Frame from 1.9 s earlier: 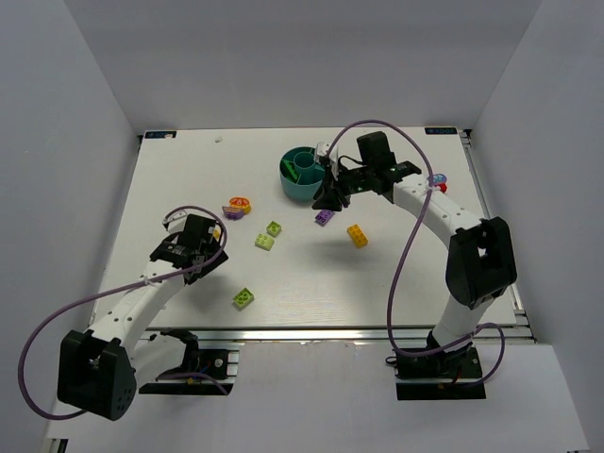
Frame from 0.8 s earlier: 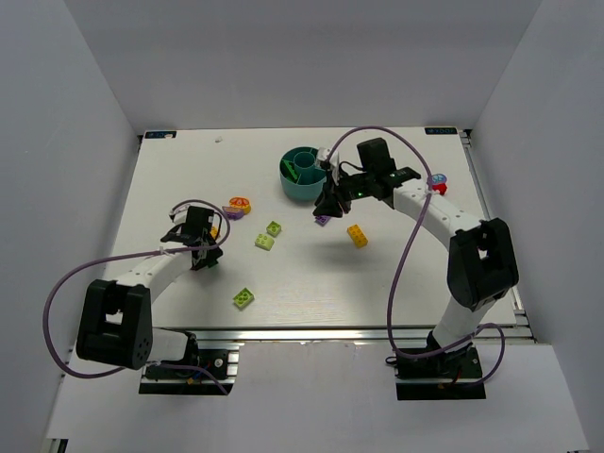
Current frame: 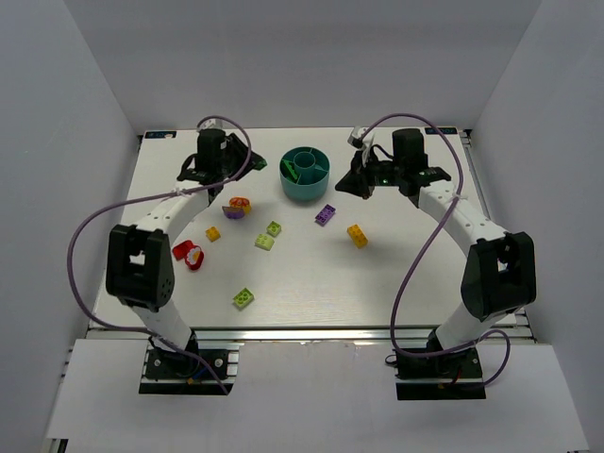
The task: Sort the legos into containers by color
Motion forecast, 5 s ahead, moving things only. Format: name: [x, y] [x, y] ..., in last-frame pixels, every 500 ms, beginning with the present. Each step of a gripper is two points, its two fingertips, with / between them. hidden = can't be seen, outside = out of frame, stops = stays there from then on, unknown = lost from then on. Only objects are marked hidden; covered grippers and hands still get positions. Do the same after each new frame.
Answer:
small dark green brick: [260, 163] [285, 156] [288, 167] [290, 173] stops
long yellow brick: [357, 236] [357, 236] [357, 236] [357, 236] [357, 236] [357, 236] [357, 236] [357, 236] [357, 236] [357, 236] [350, 219]
robot's left gripper: [254, 164]/[261, 158] [277, 154]/[285, 149] [278, 170]/[286, 165] [281, 170]/[288, 165] [279, 173]/[293, 163] [272, 152]/[272, 152] [208, 224]/[231, 208] [202, 246]/[223, 228] [199, 250]/[220, 231] stops
robot's right gripper: [336, 186]/[336, 186] [337, 188]/[337, 188] [338, 190]/[338, 190] [338, 190]/[338, 190] [338, 190]/[338, 190] [335, 207]/[344, 187] [346, 212]/[366, 197] [346, 222]/[362, 214] [346, 231]/[362, 222] [349, 233]/[358, 228] [334, 204]/[340, 197]

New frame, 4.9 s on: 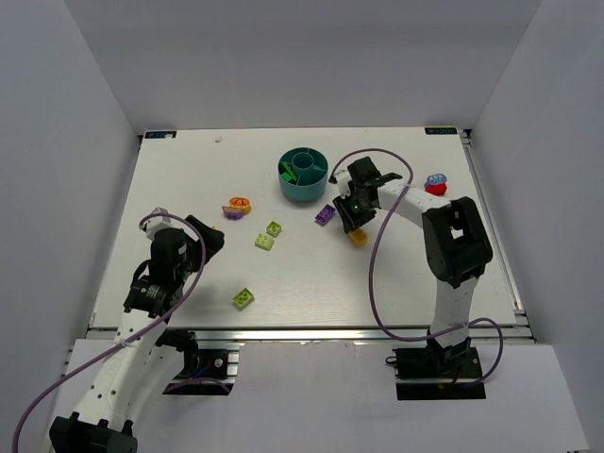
long yellow brick: [357, 236] [334, 174] [325, 170] [316, 169] [310, 173] [310, 182] stops
robot's left gripper: [199, 252]/[220, 233] [199, 252]/[220, 233] [200, 254]/[220, 235] [201, 257]/[222, 238] [203, 257]/[224, 238] [203, 256]/[224, 237] [209, 249]/[221, 239] [212, 231]/[229, 219] [214, 222]/[234, 211] [223, 203]/[248, 201] [230, 197]/[255, 202]
robot's right gripper: [346, 231]/[354, 226] [325, 168]/[331, 160] [313, 153]/[319, 146] [309, 160]/[315, 153] [307, 160]/[313, 153] [306, 163]/[314, 155] [309, 161]/[316, 153] [329, 172]/[337, 152] [340, 199]/[341, 195] [337, 208]/[345, 190] [337, 208]/[346, 190]

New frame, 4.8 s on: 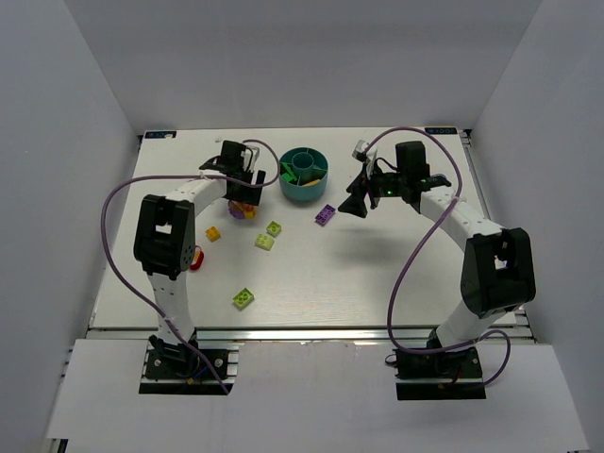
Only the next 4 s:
small yellow brick: [213, 233] [213, 233] [213, 233] [213, 233] [213, 233] [213, 233] [214, 234] [245, 214] [295, 183]
robot's left gripper: [229, 196]/[254, 202] [239, 191]/[263, 200] [249, 190]/[268, 207] [246, 190]/[264, 209] [212, 206]/[216, 206] [203, 245]/[224, 231] [207, 237]/[222, 227] [219, 225]/[227, 220] [295, 180]/[304, 177]
robot's right gripper: [338, 208]/[346, 191] [338, 208]/[346, 191] [338, 211]/[347, 194] [339, 211]/[347, 195] [339, 212]/[347, 195] [338, 212]/[347, 195] [338, 212]/[347, 195] [339, 213]/[347, 198] [346, 197]/[346, 197]

